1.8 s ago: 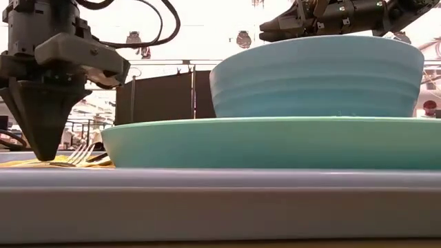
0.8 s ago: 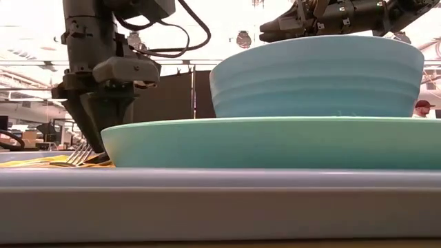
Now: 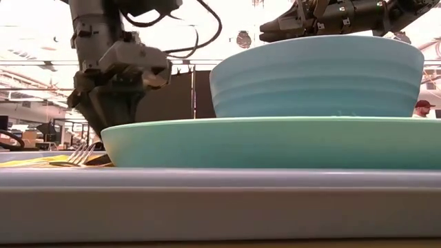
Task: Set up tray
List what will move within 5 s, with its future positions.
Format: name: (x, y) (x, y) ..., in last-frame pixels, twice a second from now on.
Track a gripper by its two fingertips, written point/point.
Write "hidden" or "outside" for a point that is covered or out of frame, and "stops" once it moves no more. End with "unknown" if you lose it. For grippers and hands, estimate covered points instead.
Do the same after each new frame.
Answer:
metal spoon with pale handle: (79, 161) (60, 126) (57, 138) (54, 137) (52, 142) (50, 157) (52, 160) (56, 159) stops
robot's left gripper: (117, 154)/(124, 152) (117, 170)/(118, 170) (119, 151)/(119, 151) (112, 129)/(112, 129) (91, 129)/(91, 129) (80, 150)/(80, 150) (74, 152)/(80, 151) (89, 139)/(97, 137) (104, 61)/(110, 58) (102, 68)/(107, 66) (103, 71)/(109, 71)
robot's right gripper: (259, 32)/(259, 39) (259, 32)/(259, 39) (259, 32)/(259, 39) (259, 32)/(259, 39) (259, 32)/(259, 39) (259, 32)/(259, 39) (259, 32)/(259, 39) (259, 32)/(259, 39) (296, 16)/(294, 22) (331, 67)/(330, 74) (424, 96)/(427, 99)

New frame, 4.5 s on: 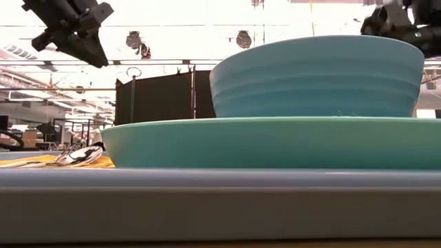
robot's left gripper: (102, 67)/(107, 65) (103, 72)/(108, 72) (90, 94)/(96, 95) (101, 89)/(106, 89) stops
robot's right gripper: (328, 60)/(327, 67) (419, 95)/(422, 99) outside outside outside outside (360, 88)/(360, 88) (332, 89)/(332, 89) (346, 121)/(346, 121) (339, 118)/(338, 119) (325, 111)/(323, 118)

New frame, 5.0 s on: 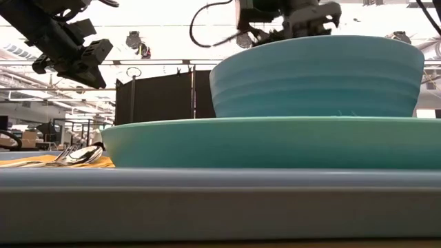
knife with cream handle: hidden hidden hidden hidden hidden hidden hidden hidden hidden (81, 93) (54, 143)
robot's left gripper: (100, 87)/(106, 86) (100, 87)/(106, 86) (78, 120)/(84, 120) (80, 138)/(87, 137) (76, 159)/(83, 159) (84, 145)/(91, 145) (79, 158)/(89, 160) (80, 161)/(84, 161) (97, 126)/(102, 125) (105, 99)/(114, 91) (42, 146)/(60, 138)
robot's right gripper: (325, 111)/(323, 118) (281, 87)/(281, 94) (248, 28)/(251, 33) (292, 28)/(293, 34) (295, 27)/(295, 33) (295, 27)/(295, 33) (295, 27)/(295, 33) (295, 27)/(295, 34) (295, 27)/(295, 34) (293, 22)/(294, 29) (293, 19)/(294, 26)

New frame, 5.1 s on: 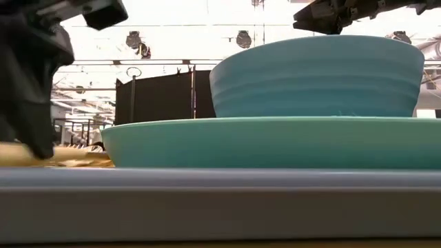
robot's left gripper: (28, 160)/(48, 152) (6, 169)/(27, 162) outside/(66, 149) (109, 40)/outside (101, 32)/(109, 10) (123, 70)/(117, 50) (120, 80)/(112, 64) (121, 88)/(114, 73) (118, 99)/(110, 88) stops
robot's right gripper: (293, 19)/(294, 26) (294, 17)/(294, 25) (294, 17)/(294, 25) (312, 8)/(311, 17) outside/(356, 3) outside outside/(367, 9) (351, 31)/(343, 39) (351, 44)/(342, 52) stops

